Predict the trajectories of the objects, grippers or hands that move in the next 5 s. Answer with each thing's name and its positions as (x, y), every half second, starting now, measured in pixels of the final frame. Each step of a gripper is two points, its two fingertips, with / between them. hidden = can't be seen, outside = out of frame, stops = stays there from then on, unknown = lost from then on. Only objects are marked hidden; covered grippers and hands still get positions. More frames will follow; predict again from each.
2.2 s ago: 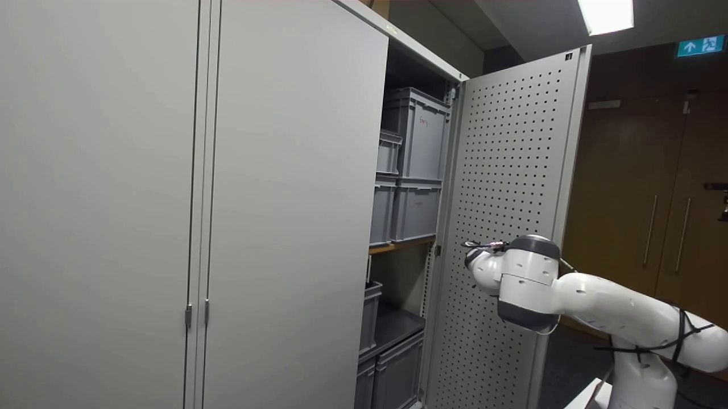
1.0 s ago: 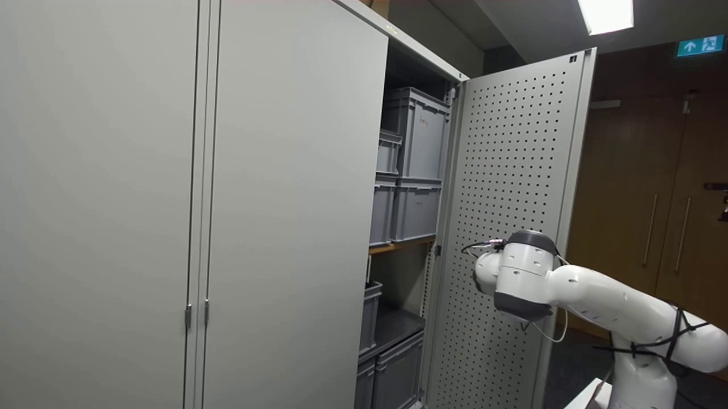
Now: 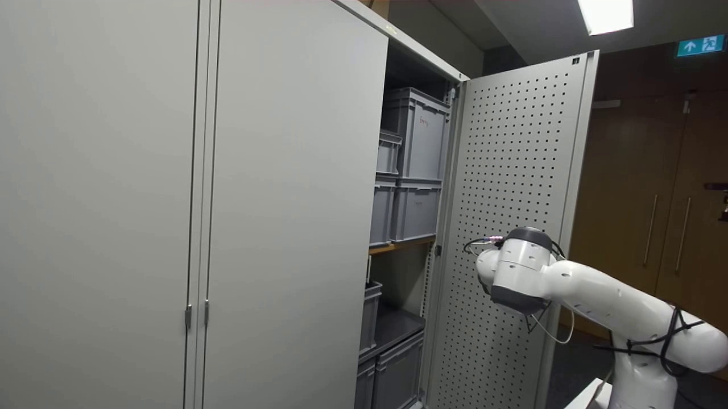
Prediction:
gripper: (554, 269)/(531, 265) (558, 269)/(535, 266) (559, 270)/(536, 266) (563, 272)/(540, 268) (567, 273)/(545, 269) (568, 273)/(546, 269) (568, 272)/(546, 269) (564, 272)/(542, 268) (544, 267)/(522, 264) (522, 261)/(501, 257) (500, 251)/(479, 247)

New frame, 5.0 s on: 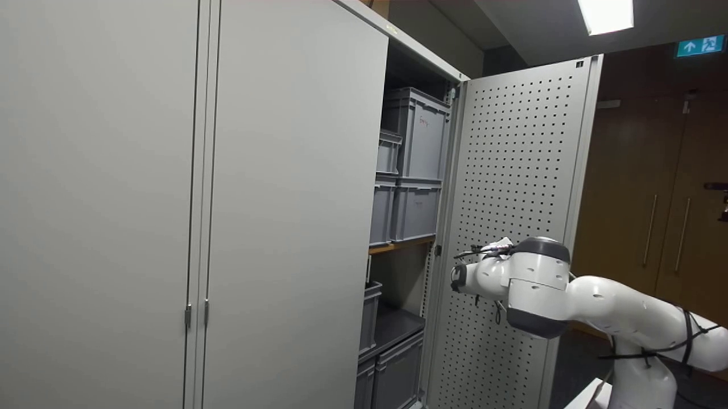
gripper: (500, 251)/(479, 247) (474, 242)/(454, 237) (463, 237)/(443, 231) (463, 230)/(443, 223) (470, 230)/(451, 221) (475, 242)/(458, 234) (469, 258)/(452, 252) (464, 263)/(447, 259) (456, 269)/(440, 266) (452, 274)/(437, 272) (451, 276)/(437, 274)

